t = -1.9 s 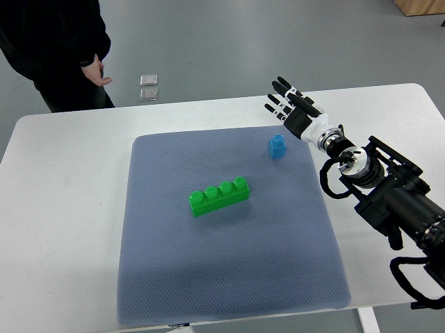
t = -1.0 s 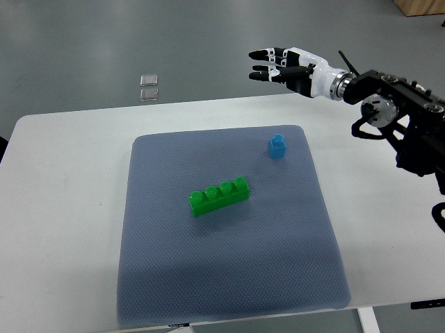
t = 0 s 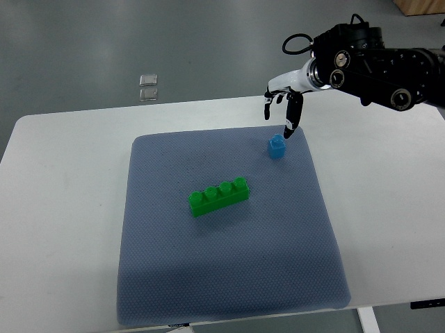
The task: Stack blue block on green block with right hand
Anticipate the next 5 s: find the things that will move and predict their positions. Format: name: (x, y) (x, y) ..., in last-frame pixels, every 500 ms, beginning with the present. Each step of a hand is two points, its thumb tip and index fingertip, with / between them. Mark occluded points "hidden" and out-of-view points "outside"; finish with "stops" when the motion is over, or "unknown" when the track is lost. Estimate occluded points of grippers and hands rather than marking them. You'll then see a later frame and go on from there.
small blue block: (277, 147) (277, 147) (277, 147) (277, 147) (277, 147) (276, 146) (271, 141) (261, 116) (223, 136) (203, 157) (214, 169)
black and white robot hand: (286, 137)/(267, 119) (276, 150)/(260, 130) (277, 155)/(263, 135) (277, 156)/(265, 139) (277, 156)/(266, 142) (275, 152)/(265, 142) (273, 146)/(263, 137) (263, 122)/(252, 112) (226, 140)/(211, 132) (206, 160)/(190, 154) (217, 173)/(203, 166)

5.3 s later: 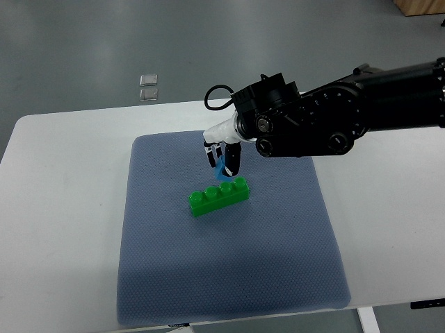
small blue block: (224, 169) (226, 174) (228, 180) (228, 181) (227, 179) (229, 177) (232, 175) (226, 176) (223, 178) stops
black and white robot hand: (226, 173)/(213, 166) (228, 179)/(215, 172) (231, 185)/(217, 177) (230, 187)/(217, 180) (229, 187)/(216, 179) (231, 188)/(218, 179) (234, 187)/(220, 177) (228, 187)/(215, 178) (226, 192)/(213, 181) (226, 194)/(212, 183) (227, 196)/(213, 183)

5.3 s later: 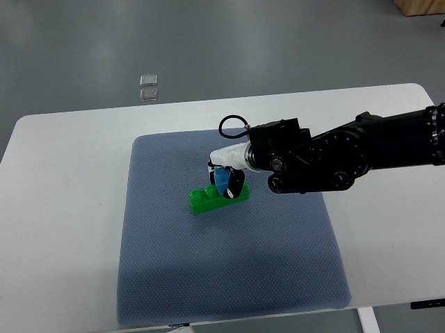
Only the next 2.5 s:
black and white robot hand: (227, 196)/(213, 183) (224, 200)/(208, 182) (222, 190)/(204, 169) (226, 136)/(215, 115) (259, 74)/(252, 56) (297, 58)/(280, 44)

